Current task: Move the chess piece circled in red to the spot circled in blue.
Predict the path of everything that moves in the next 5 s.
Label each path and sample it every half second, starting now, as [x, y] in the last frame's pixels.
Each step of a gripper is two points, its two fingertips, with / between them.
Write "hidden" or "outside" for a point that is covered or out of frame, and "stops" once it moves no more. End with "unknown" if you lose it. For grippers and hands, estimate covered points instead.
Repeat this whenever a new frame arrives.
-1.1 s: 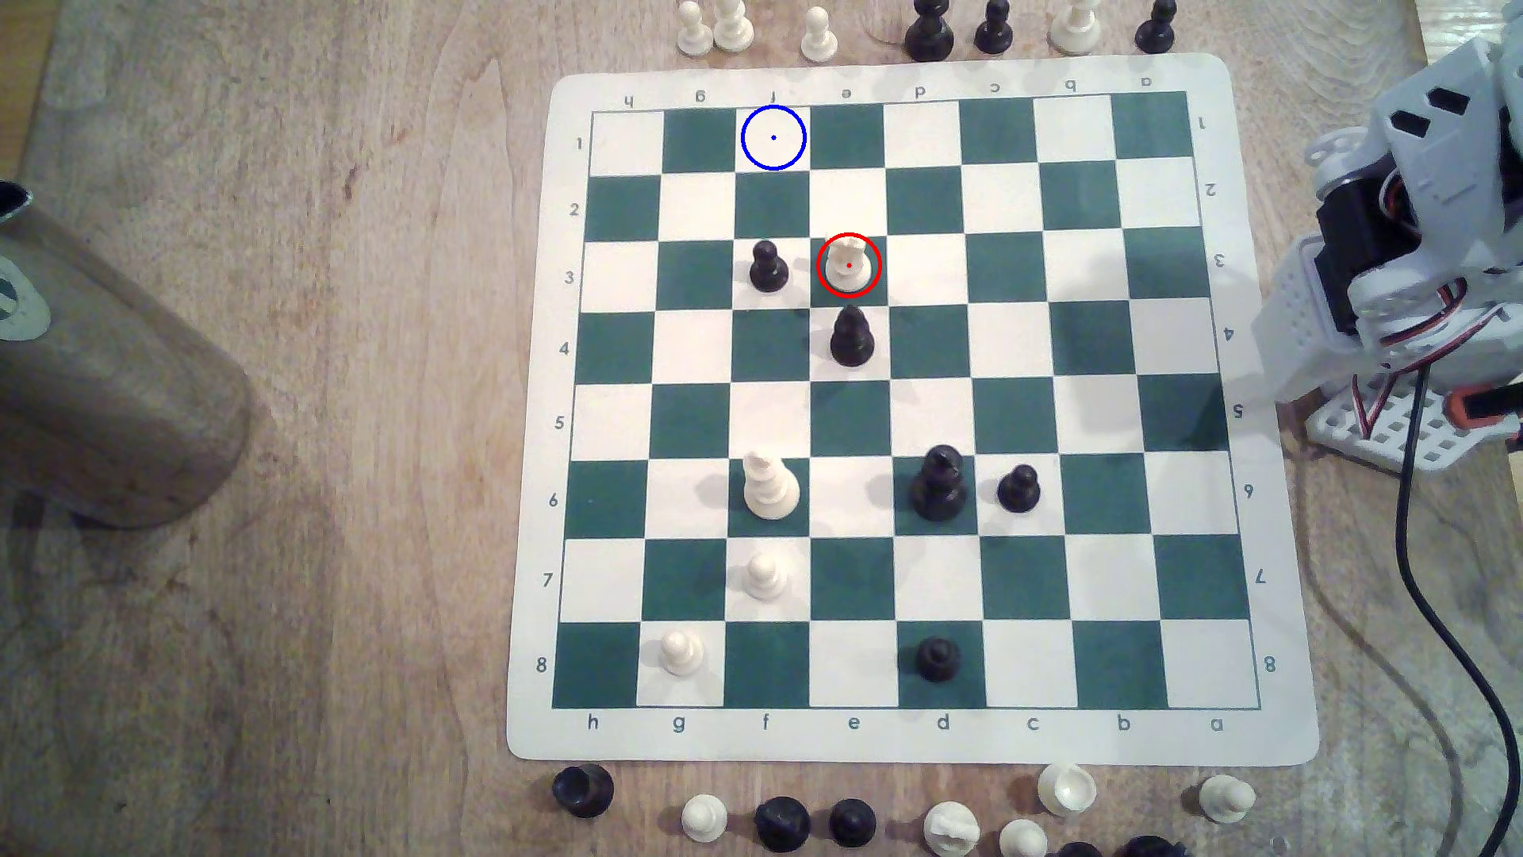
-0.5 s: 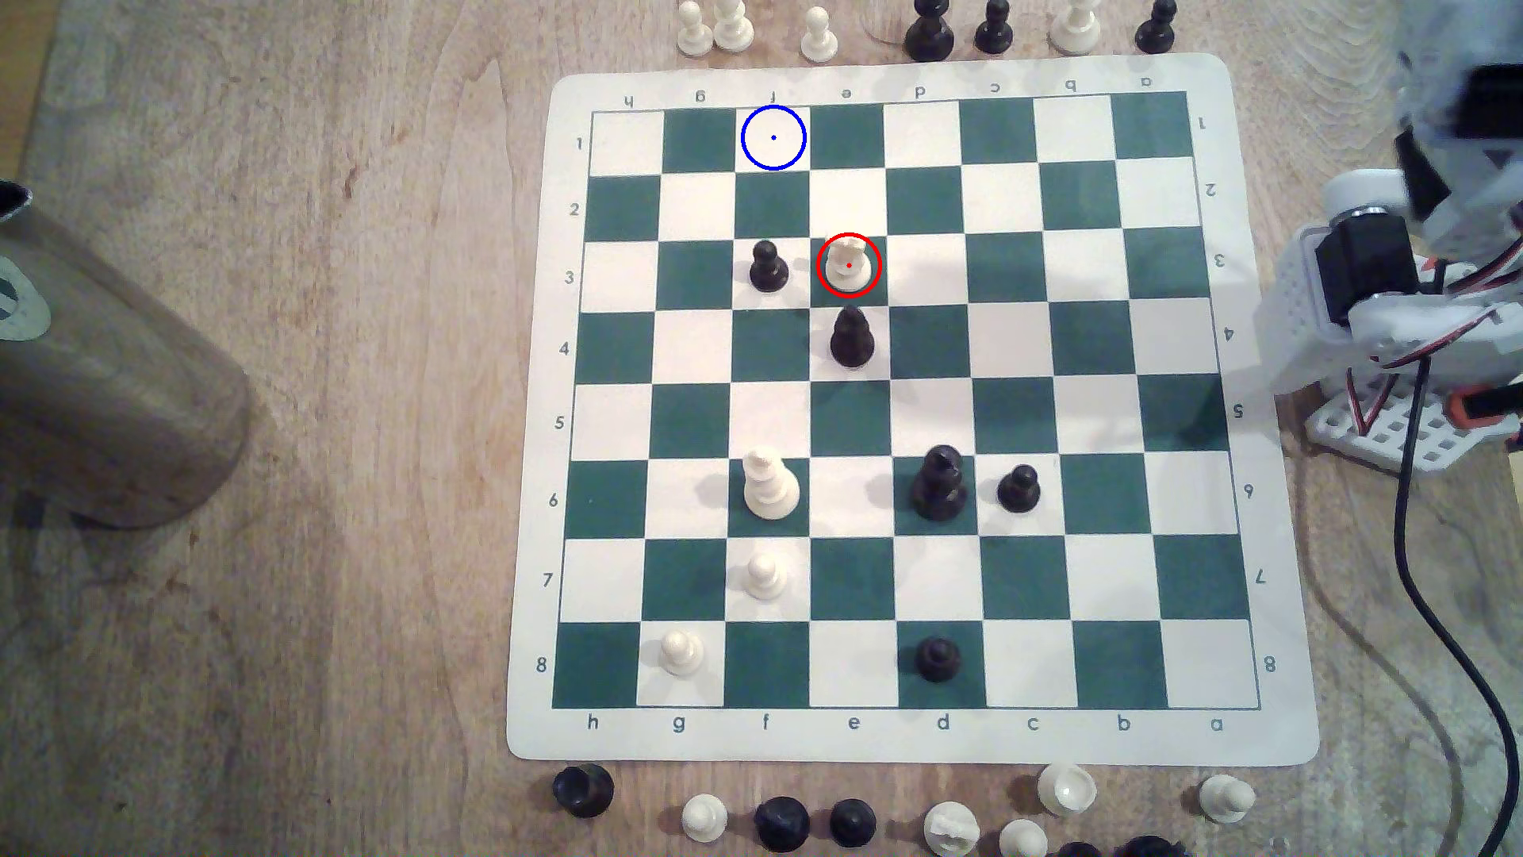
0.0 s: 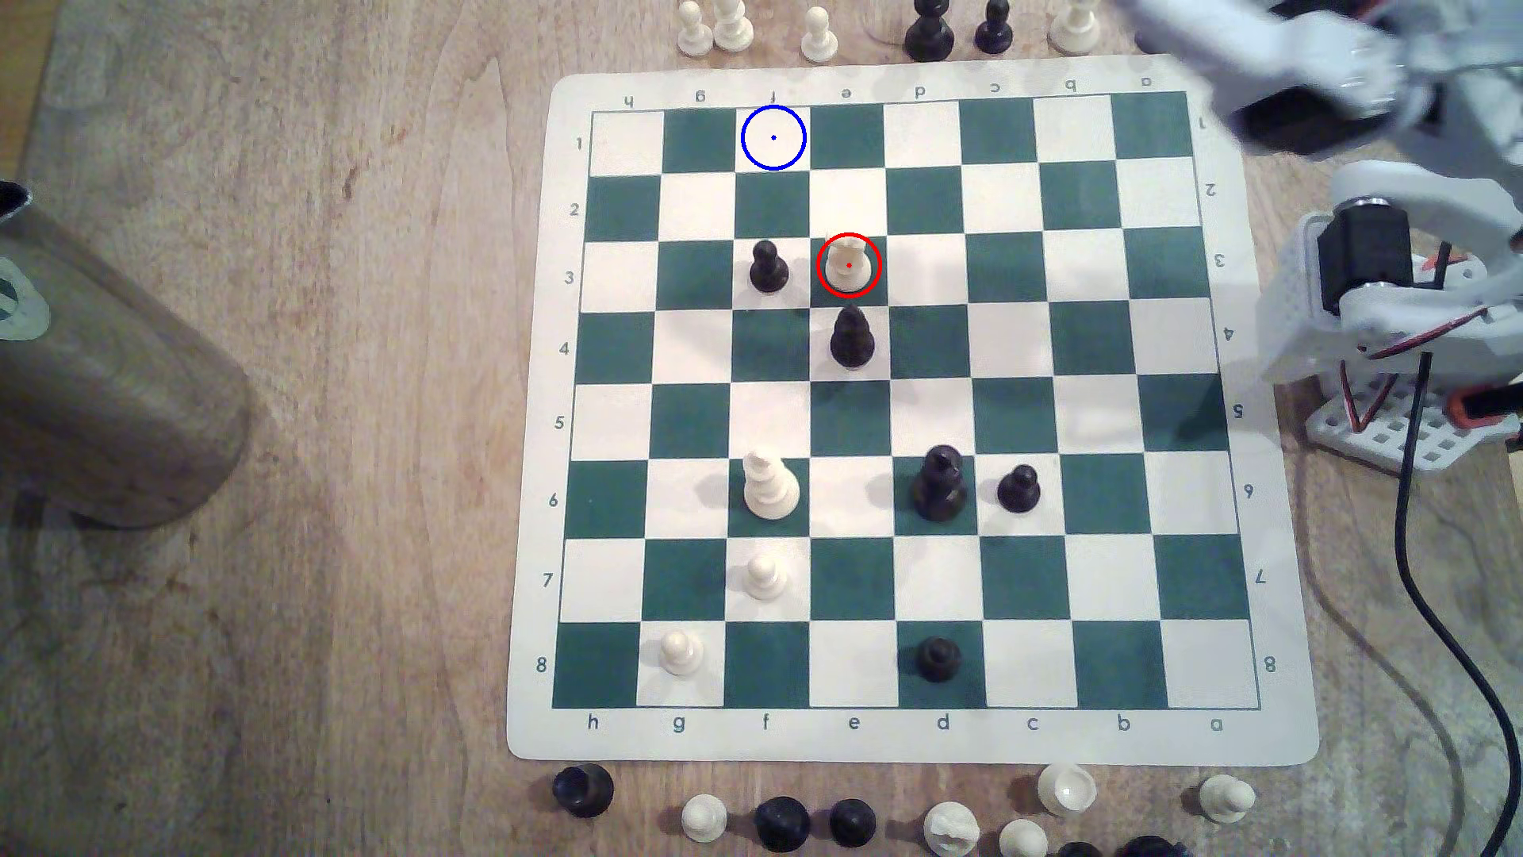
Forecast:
white chess piece: [850, 262] [850, 262] [850, 262] [850, 262] [850, 262] [850, 262] [850, 262] [849, 261] [847, 259] [824, 207] [801, 155]
gripper: outside [946, 132]/[948, 91] [914, 184]/[919, 131] [892, 215]/[898, 168] [853, 240]/[859, 195] [834, 264]/[839, 225] [827, 271]/[831, 235] [827, 277]/[830, 243] [827, 280]/[828, 274] [862, 251]/[863, 245] [810, 143]/[812, 138]

